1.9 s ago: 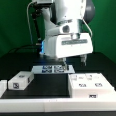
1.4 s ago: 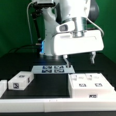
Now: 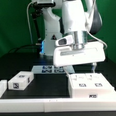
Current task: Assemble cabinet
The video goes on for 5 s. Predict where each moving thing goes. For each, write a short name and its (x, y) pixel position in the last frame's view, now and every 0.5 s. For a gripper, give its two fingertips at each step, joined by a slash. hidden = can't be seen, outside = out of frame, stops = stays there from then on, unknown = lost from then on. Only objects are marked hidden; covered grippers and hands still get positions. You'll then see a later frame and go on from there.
white cabinet body with two doors: (90, 87) (90, 87) (89, 86) (89, 86) (87, 85) (86, 81) (85, 78) (85, 77) (85, 77) (86, 77) (87, 79)
gripper: (71, 78)/(91, 75) (71, 83)/(91, 81) (74, 86)/(93, 83) (80, 87)/(86, 86) (83, 86)/(83, 86) (80, 74)/(80, 74) (81, 63)/(81, 63) (81, 62)/(81, 62) (82, 55)/(82, 55) (83, 54)/(83, 54) (85, 50)/(85, 50)

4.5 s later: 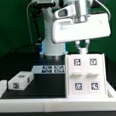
white cabinet body with two doors: (86, 77) (87, 79) (88, 81) stops
gripper: (83, 54)/(83, 54) (85, 50)/(85, 50) (88, 52)/(88, 52) (70, 58)/(86, 55) (31, 62)/(53, 60) (17, 65)/(38, 64) (17, 66)/(38, 64) (14, 72)/(35, 70) (12, 77)/(33, 77) (12, 80)/(32, 79) (13, 80)/(27, 80)

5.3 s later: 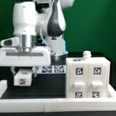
white cabinet body with two doors: (88, 81) (88, 81) (88, 81) (88, 81) (88, 81) (88, 81) (88, 81) (88, 80) (89, 80) (90, 80) (91, 80)
white rectangular cabinet top: (24, 78) (45, 55) (63, 39) (71, 41) (84, 42) (90, 44) (90, 48) (90, 51) (90, 53) stops
gripper: (15, 79)/(30, 79) (36, 57)/(51, 56) (57, 39)/(74, 39) (60, 41)/(77, 41) (70, 42)/(88, 41) (79, 46)/(97, 45) (78, 49)/(96, 48) (78, 53)/(95, 52) (78, 54)/(96, 52) (78, 54)/(96, 52) (79, 54)/(98, 52)

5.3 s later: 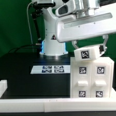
white cabinet body with two doors: (92, 80) (92, 80) (91, 79) (89, 79) (88, 79) stops
gripper: (82, 54)/(101, 52) (85, 54)/(101, 52) (88, 54)/(98, 52) (91, 54)/(93, 53) (93, 53)/(93, 53) (91, 43)/(94, 38) (88, 44)/(104, 38) (87, 43)/(111, 36) (83, 42)/(111, 35) (86, 41)/(107, 37) (91, 42)/(100, 41)

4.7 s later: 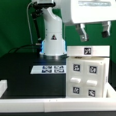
gripper: (86, 41)/(105, 37) (93, 43)/(97, 42) (89, 50)/(90, 48) (87, 52)/(88, 50) (85, 52)/(92, 50) (82, 52)/(96, 50) (80, 52)/(97, 50) (80, 52)/(99, 50) (80, 52)/(98, 50) (83, 52)/(96, 50) (86, 51)/(93, 51)

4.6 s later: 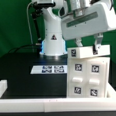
gripper: (83, 52)/(96, 51) (86, 52)/(92, 52) (86, 51)/(94, 50) (87, 43)/(96, 40) (84, 43)/(105, 38) (82, 44)/(107, 38) (80, 44)/(106, 39) (81, 44)/(102, 40) (87, 44)/(95, 42) (92, 46)/(89, 45) (92, 50)/(84, 48)

